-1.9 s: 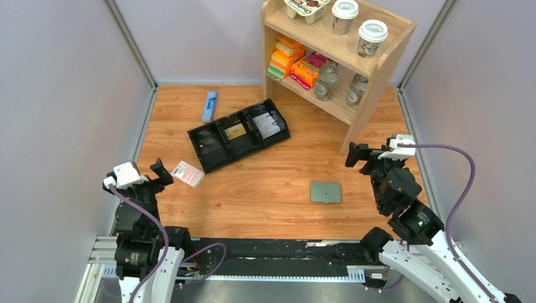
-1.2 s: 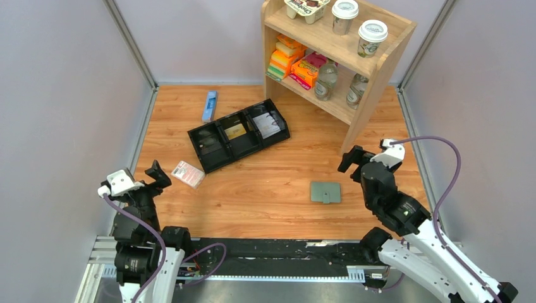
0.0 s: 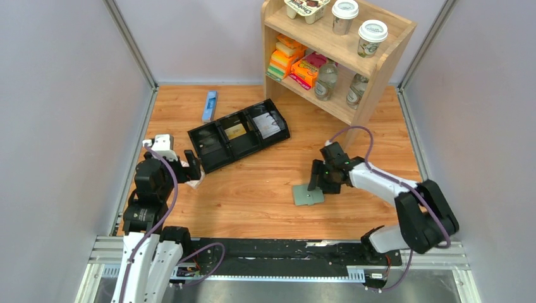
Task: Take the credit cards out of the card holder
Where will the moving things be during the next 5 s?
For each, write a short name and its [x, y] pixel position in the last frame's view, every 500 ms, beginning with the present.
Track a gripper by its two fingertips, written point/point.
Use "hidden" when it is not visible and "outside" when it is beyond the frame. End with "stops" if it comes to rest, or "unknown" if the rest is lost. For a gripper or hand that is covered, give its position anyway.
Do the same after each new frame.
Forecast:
green card holder: [307, 194] [268, 195] [268, 194] [267, 192] [264, 188] stops
robot's left gripper: [174, 160]/[199, 159] [188, 160]/[210, 160] [217, 173]/[234, 170] [242, 179]/[258, 177] [247, 181]/[262, 180] [249, 185]/[258, 183] [250, 187]/[258, 184] [252, 186]/[259, 184] [254, 185]/[254, 185] stops
robot's right gripper: [309, 189]/[323, 192] [269, 180]/[283, 178] [272, 194]/[284, 190] [277, 201]/[287, 195] [276, 177]/[282, 175] [269, 178]/[276, 175] [262, 186]/[269, 183] [265, 185]/[270, 182] [267, 183]/[268, 183] [284, 184]/[287, 184] [281, 181]/[283, 181]

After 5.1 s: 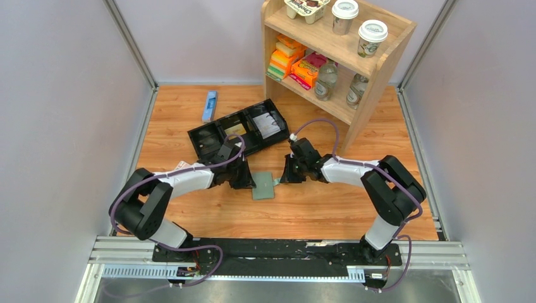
robot's left gripper: [253, 186]/[255, 186] [250, 174]/[270, 173] [249, 172]/[271, 174] [247, 172]/[267, 176] [243, 173]/[262, 176] [232, 190]/[249, 192] [234, 196]/[243, 197] [239, 194]/[247, 195] stops
robot's right gripper: [281, 181]/[281, 181] [282, 183]/[282, 183] [282, 184]/[282, 184] [284, 185]/[284, 185] [286, 184]/[286, 184] [288, 182]/[288, 182] [291, 181]/[292, 180] [279, 168]/[289, 167] [268, 183]/[277, 181] [268, 184]/[277, 183] [260, 186]/[269, 185]

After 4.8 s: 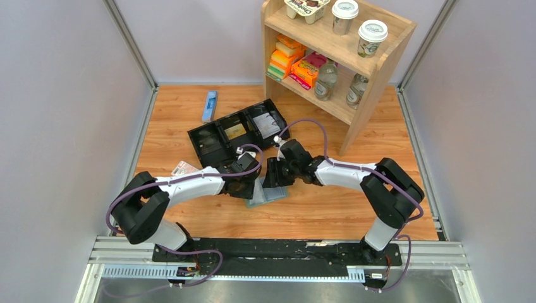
robot's right gripper: [263, 186]/[272, 184] [262, 183]/[271, 182] [267, 180]/[277, 177] [266, 183]/[277, 181] [261, 186]/[271, 183] [254, 189]/[263, 186] [261, 178]/[271, 175] [265, 175]/[278, 170] [263, 179]/[274, 172] [263, 180]/[272, 175] [257, 185]/[265, 181]

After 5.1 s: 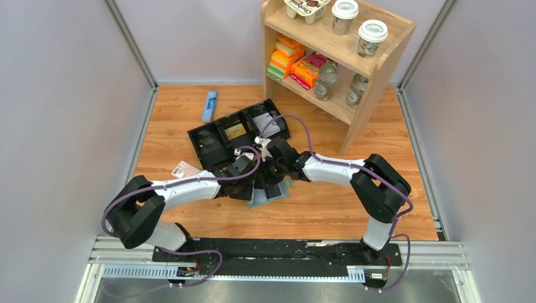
robot's left gripper: [243, 195]/[251, 196] [234, 195]/[242, 195] [231, 189]/[240, 188] [233, 187]/[242, 186] [249, 179]/[258, 178] [253, 179]/[260, 177] [247, 183]/[254, 179] [259, 177]/[265, 174] [258, 182]/[264, 179] stops
robot's right gripper: [255, 187]/[262, 183] [248, 191]/[257, 187] [243, 188]/[254, 183] [240, 174]/[253, 168] [266, 161]/[270, 160] [275, 177]/[276, 176] [275, 182]/[277, 181] [275, 182]/[276, 182] stops

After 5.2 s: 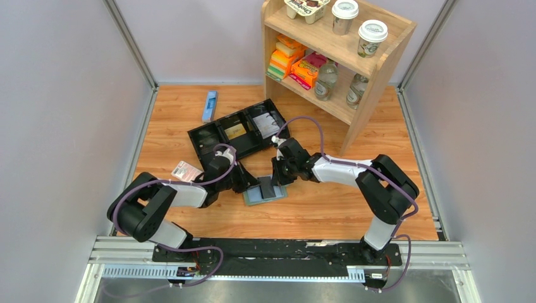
black credit card: [266, 187] [265, 188] [263, 188] [263, 188] [262, 188] [262, 189] [262, 189] [260, 189] [256, 189] [247, 185] [252, 174]
robot's left gripper: [261, 182]/[261, 182] [258, 183]/[258, 183] [254, 186]/[257, 183] [256, 186]/[257, 185] [254, 186]/[254, 186] [253, 188]/[254, 187] [255, 189]/[258, 186] [255, 186]/[255, 186] [252, 187]/[252, 187] [242, 183]/[242, 183] [237, 167]/[237, 167]
robot's right gripper: [272, 184]/[273, 184] [270, 184]/[271, 184] [269, 184]/[270, 184] [269, 184]/[269, 184] [269, 184]/[269, 184] [269, 184]/[269, 184] [269, 184]/[269, 184] [268, 183]/[268, 183] [268, 183]/[268, 183] [268, 183]/[268, 183] [267, 169]/[277, 167]

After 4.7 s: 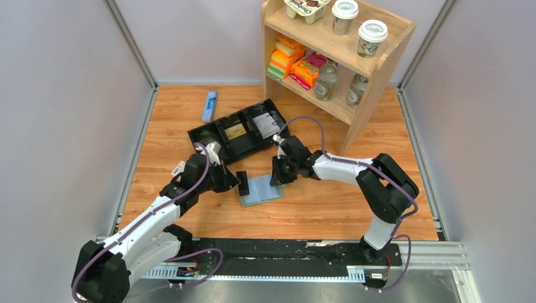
black credit card: [243, 183] [258, 166] [273, 150] [277, 151] [277, 156] [274, 157] [271, 154] [267, 154] [220, 149] [205, 144] [208, 145]
robot's left gripper: [239, 180]/[239, 180] [244, 163]/[244, 163] [258, 164]/[258, 164] [265, 161]/[265, 161] [254, 154]/[266, 166] [233, 155]/[250, 157] [255, 153]/[264, 153] [262, 151]/[262, 151] [224, 143]/[224, 143] [204, 140]/[204, 140] [207, 134]/[207, 134]
robot's right gripper: [271, 183]/[273, 183] [267, 157]/[283, 155] [267, 147]/[282, 152] [265, 154]/[270, 157] [274, 155]/[274, 155] [279, 152]/[280, 152] [277, 149]/[277, 149] [275, 149]/[275, 149] [275, 154]/[285, 154] [283, 160]/[299, 160] [284, 161]/[301, 161]

